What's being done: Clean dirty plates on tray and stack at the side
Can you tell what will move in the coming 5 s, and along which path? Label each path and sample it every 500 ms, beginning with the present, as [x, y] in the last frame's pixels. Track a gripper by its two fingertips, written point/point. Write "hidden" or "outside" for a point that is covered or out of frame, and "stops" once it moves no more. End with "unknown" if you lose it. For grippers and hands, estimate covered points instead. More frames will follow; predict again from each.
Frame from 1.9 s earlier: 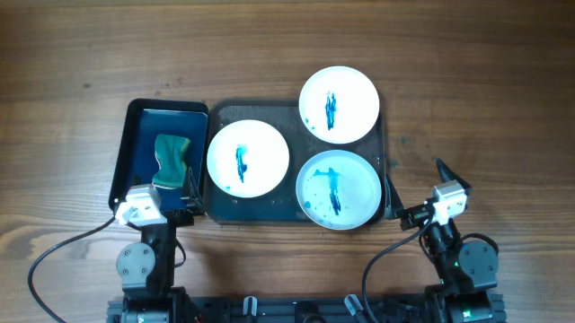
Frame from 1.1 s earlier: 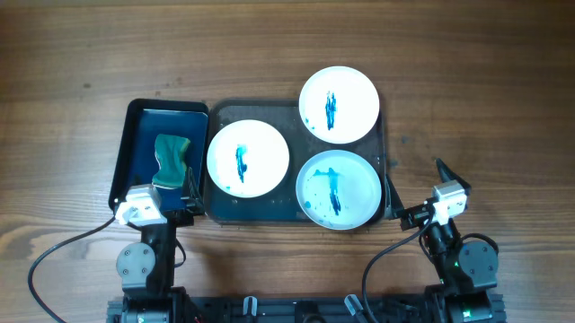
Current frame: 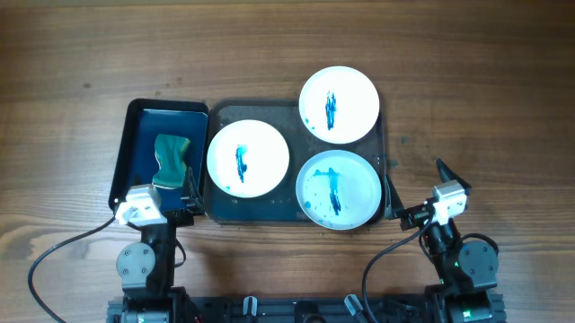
robot's left gripper: [139, 175]/[185, 168] [139, 175]/[185, 168] [139, 175]/[185, 168] [139, 175]/[185, 168] [143, 174]/[188, 168] [138, 149]/[185, 138] [163, 137]/[204, 122] [151, 151]/[193, 135] [121, 155]/[163, 137] [126, 153]/[168, 134] [126, 154]/[169, 135]
robot's right gripper: [387, 175]/[435, 160] [387, 175]/[435, 160] [387, 175]/[435, 160] [387, 175]/[435, 160] [389, 173]/[439, 155] [378, 123]/[427, 94] [351, 96]/[389, 83] [311, 120]/[339, 117] [287, 138]/[301, 133] [284, 148]/[295, 141] [290, 147]/[290, 147]

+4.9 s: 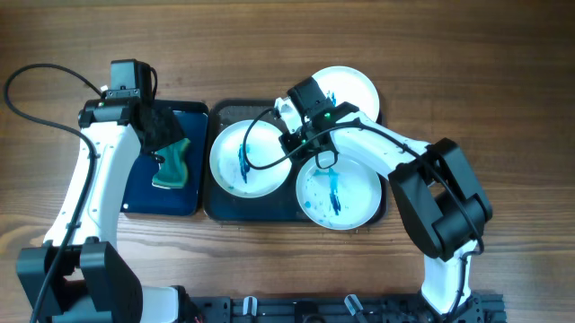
green sponge: [171, 161] [171, 161] [171, 161] [171, 163] [197, 160] [224, 157] [251, 153] [244, 149] [238, 144] stops
white plate with blue smear: [251, 159] [259, 166] [265, 146] [265, 146] [266, 149] [266, 151] [267, 153] [262, 153] [256, 152] stops
robot's left gripper: [126, 153]/[168, 133] [132, 156]/[175, 139] [144, 161]/[177, 146] [176, 172]/[176, 172] [180, 139]/[180, 139] [239, 138]/[240, 138] [252, 154]/[252, 154] [250, 154]/[250, 153] [235, 151]/[235, 151] stops
robot's right gripper: [287, 149]/[289, 147] [293, 147]/[293, 146] [301, 133]/[301, 133] [301, 133]/[302, 133] [307, 148]/[307, 148] [305, 147]/[306, 147] [301, 137]/[301, 137] [287, 123]/[288, 123] [298, 120]/[306, 120] [286, 129]/[294, 126] [285, 139]/[286, 139]

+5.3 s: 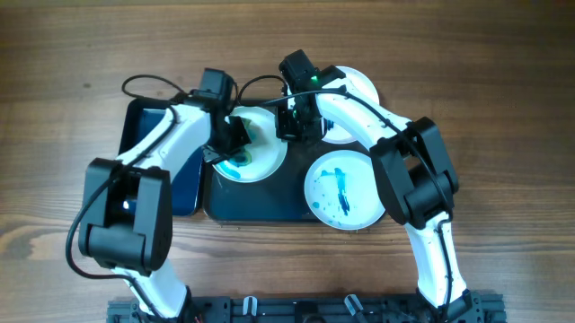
green sponge: [239, 144] [238, 144] [261, 138] [240, 139] [259, 129] [244, 135] [252, 140] [252, 139] [246, 138] [248, 132] [214, 118]
robot's left gripper: [239, 152]/[239, 152] [246, 153]/[246, 153] [259, 146]/[259, 146] [236, 144]/[236, 143] [247, 122]/[248, 122] [251, 147]/[251, 147] [237, 151]/[237, 151] [260, 141]/[260, 141] [243, 158]/[243, 158] [250, 145]/[250, 145] [223, 118]/[223, 118]

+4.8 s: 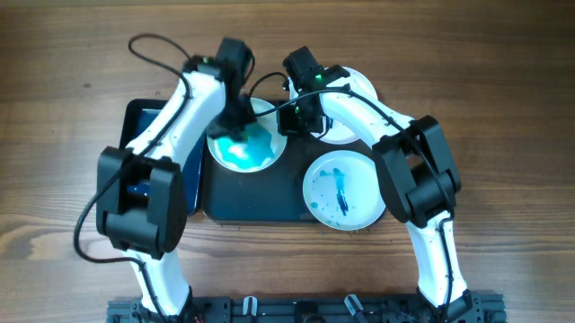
green sponge: [235, 125] [189, 110] [174, 107] stops
white plate with blue smear: [247, 135] [264, 135] [290, 120] [279, 101] [349, 71] [423, 107] [434, 123] [432, 127] stops
pale blue plate with blue smear: [345, 189] [345, 189] [345, 189] [345, 189] [345, 189] [345, 189] [345, 189] [345, 189] [344, 186] [328, 178] [269, 137]
robot's left gripper: [234, 133]/[234, 133] [189, 117]/[189, 117] [177, 114]/[177, 114] [177, 113]/[177, 113] [176, 109]/[177, 109] stops
robot's right gripper: [285, 133]/[285, 133] [303, 127]/[303, 127] [313, 103]/[314, 102] [309, 90]/[310, 90] [371, 81]/[371, 81] [477, 132]/[477, 132] [458, 147]/[468, 157] [377, 143]/[392, 144] [379, 186]/[387, 187] [383, 193]/[383, 193] [311, 135]/[311, 135]

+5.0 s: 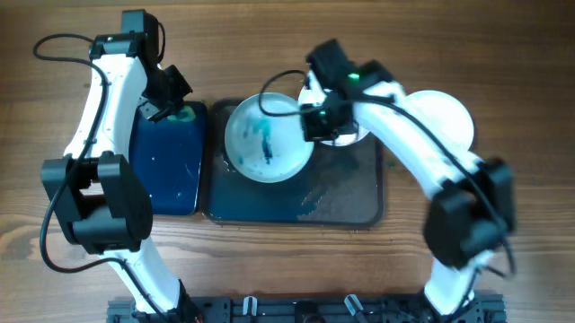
green sponge: [176, 103] [217, 107] [233, 148] [259, 143] [258, 135] [254, 139] [250, 145] [239, 149] [229, 132] [219, 77] [172, 77]
pale blue plate with blue smear: [269, 137] [249, 150] [250, 151] [251, 144] [249, 140] [248, 141] [247, 143] [246, 145] [251, 146] [279, 128] [282, 102]
robot's left gripper: [180, 109]/[180, 109] [220, 118]/[220, 118] [236, 163]/[236, 163] [268, 152]/[268, 152] [248, 147]/[248, 147] [254, 141]/[255, 141] [270, 163]/[270, 163] [237, 161]/[237, 160] [219, 139]/[219, 139] [211, 83]/[211, 83] [172, 89]/[172, 89]
robot's right gripper: [311, 135]/[311, 135] [288, 150]/[288, 150] [287, 150]/[287, 150] [290, 147]/[290, 147] [286, 147]/[286, 147] [285, 147]/[285, 147] [286, 149]/[286, 149] [285, 148]/[285, 148] [287, 150]/[287, 150] [325, 123]/[325, 123] [321, 98]/[321, 98]

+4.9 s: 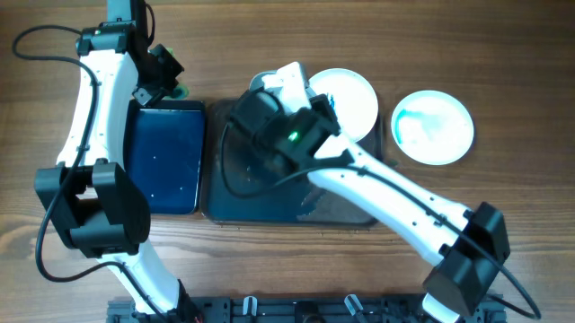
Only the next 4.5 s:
green sponge: [172, 76] [172, 81] [180, 80] [186, 79] [186, 79] [186, 80] [187, 81] [189, 83] [217, 87] [246, 112]
pale blue plate with blue smear: [283, 103] [279, 97] [378, 103] [456, 110] [447, 116] [438, 123] [432, 127] stops
white plate with blue smear: [338, 107] [338, 107] [338, 107] [338, 107] [338, 107] [338, 107] [332, 108] [319, 112] [284, 139] [270, 145]
robot's left gripper: [172, 87]/[173, 87] [172, 91]/[173, 91] [180, 89]/[180, 89] [187, 89]/[187, 89] [187, 91]/[187, 90] [187, 91]/[187, 90] [187, 91]/[187, 91] [191, 92]/[191, 92] [217, 98]/[218, 98] [247, 124]/[247, 124]
robot's right gripper: [322, 102]/[322, 102] [310, 98]/[310, 98] [406, 92]/[406, 93] [480, 141]/[481, 141] [447, 104]/[463, 113] [367, 89]/[386, 87] [369, 101]/[371, 101] [357, 108]/[357, 108] [322, 137]/[322, 137] [309, 146]/[309, 146]

